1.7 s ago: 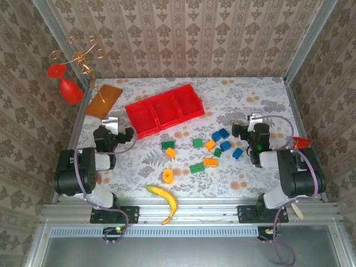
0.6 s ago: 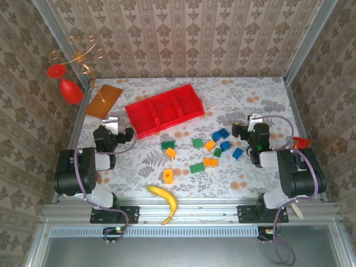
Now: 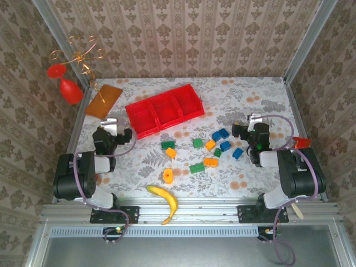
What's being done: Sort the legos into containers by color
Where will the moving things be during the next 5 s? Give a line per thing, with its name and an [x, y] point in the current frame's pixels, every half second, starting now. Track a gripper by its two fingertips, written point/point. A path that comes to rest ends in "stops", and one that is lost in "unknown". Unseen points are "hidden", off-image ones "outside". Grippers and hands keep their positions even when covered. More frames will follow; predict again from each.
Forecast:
red three-compartment tray: [165, 111] [165, 111] [165, 111] [165, 111] [167, 110] [177, 111] [186, 113] stops
robot's left gripper: [108, 125]/[127, 126] [102, 123]/[122, 122] [112, 120]/[131, 115] [121, 122]/[139, 117] [131, 123]/[139, 121] [141, 119]/[146, 118] [150, 117]/[154, 117] [152, 117]/[156, 117] [149, 116]/[159, 116] [139, 117]/[159, 115] [146, 147]/[166, 150]
robot's right gripper: [237, 123]/[256, 123] [244, 116]/[264, 118] [250, 117]/[271, 122] [251, 119]/[273, 125] [252, 120]/[272, 127] [252, 121]/[271, 128] [250, 121]/[269, 128] [248, 123]/[267, 130] [247, 124]/[266, 131] [245, 130]/[263, 137] [238, 137]/[259, 143]

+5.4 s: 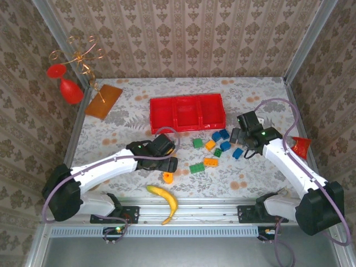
rounded yellow lego: [168, 176] [168, 176] [168, 176] hidden hidden hidden hidden hidden hidden hidden [163, 124]
robot's left gripper: [155, 161]/[172, 165] [159, 173]/[175, 177] [161, 174]/[173, 178] [162, 175]/[170, 177] [163, 168]/[171, 171] [160, 141]/[168, 142] [155, 121]/[163, 122] [152, 118]/[160, 118] [158, 113]/[166, 114] [157, 114]/[167, 115] [155, 112]/[168, 113]
robot's right gripper: [237, 137]/[258, 142] [237, 137]/[258, 142] [236, 136]/[257, 141] [236, 135]/[256, 140] [236, 134]/[256, 141] [230, 135]/[251, 140] [226, 137]/[246, 142] [222, 134]/[243, 139] [221, 134]/[241, 138] [217, 136]/[238, 140] [211, 137]/[230, 138]

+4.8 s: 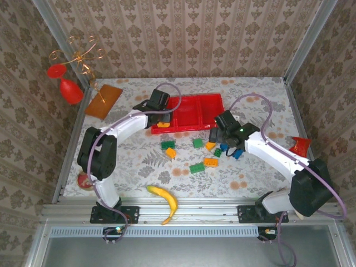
robot's left gripper: [157, 113]/[168, 115] [148, 110]/[167, 111] [133, 124]/[153, 122] [125, 130]/[145, 126] stops
robot's right gripper: [215, 136]/[236, 139] [204, 139]/[223, 139] [192, 139]/[211, 138] [188, 142]/[205, 139] [190, 144]/[205, 141] [190, 144]/[203, 141] [189, 144]/[200, 142] stops

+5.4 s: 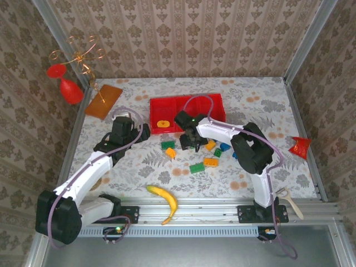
square green lego: [194, 144] hidden hidden hidden [187, 121] [191, 121] hidden hidden [192, 121] stops
robot's right gripper: [187, 146]/[200, 143] [187, 146]/[196, 144] [186, 134]/[194, 132] [183, 117]/[191, 115] [182, 117]/[192, 114] [183, 114]/[194, 111] [199, 122]/[213, 121] [213, 130]/[226, 129] [210, 133]/[224, 132] [209, 135]/[222, 133] [207, 135]/[220, 133]

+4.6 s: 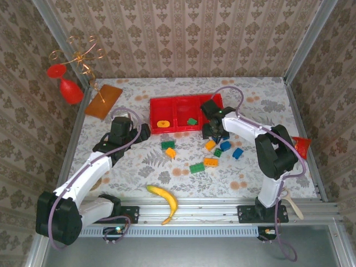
blue lego: [216, 136] [216, 136] [216, 136] [216, 136] [217, 137] [217, 137] [217, 135] hidden hidden hidden [214, 117]
robot's right gripper: [208, 135]/[221, 134] [207, 135]/[219, 133] [208, 134]/[221, 133] [209, 134]/[222, 133] [211, 136]/[219, 135] [211, 137]/[218, 136] [212, 134]/[218, 133] [213, 123]/[218, 122] [208, 111]/[214, 110] [209, 112]/[216, 111] [208, 111]/[217, 111]

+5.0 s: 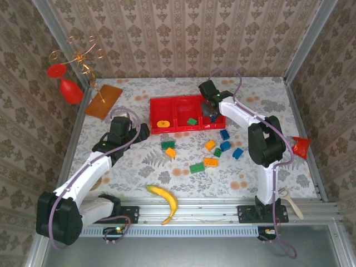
robot's left gripper: [125, 134]/[144, 128] [130, 137]/[149, 133] [149, 146]/[168, 145] [156, 149]/[176, 148] [159, 148]/[178, 148] [158, 149]/[176, 150] [156, 153]/[170, 154] [157, 153]/[170, 153] [159, 152]/[166, 152] [158, 147]/[164, 147] [157, 127]/[163, 127]
robot's right gripper: [208, 112]/[216, 111] [211, 112]/[223, 112] [216, 123]/[236, 125] [217, 126]/[237, 128] [218, 125]/[238, 128] [218, 125]/[238, 128] [218, 126]/[238, 128] [218, 126]/[238, 129] [218, 126]/[238, 129] [220, 127]/[240, 131] [223, 129]/[244, 134]

